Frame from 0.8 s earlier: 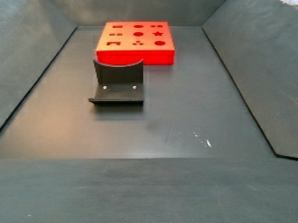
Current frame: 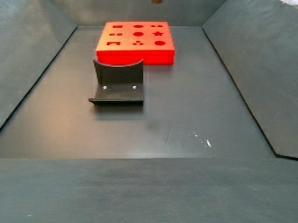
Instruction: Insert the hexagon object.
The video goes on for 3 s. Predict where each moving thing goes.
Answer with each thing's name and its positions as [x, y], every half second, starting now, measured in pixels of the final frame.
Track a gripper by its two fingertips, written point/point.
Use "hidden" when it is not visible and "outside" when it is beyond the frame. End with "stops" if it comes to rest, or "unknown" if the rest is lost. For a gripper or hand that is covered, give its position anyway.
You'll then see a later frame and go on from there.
brown hexagonal peg: [156, 1] [153, 8] [158, 18] [161, 22] [163, 27] [161, 34] [161, 39]
robot gripper: outside outside [152, 12]/[166, 13] [155, 16]/[169, 18] [157, 22]/[171, 23] [155, 29]/[168, 30] [155, 36]/[167, 37]

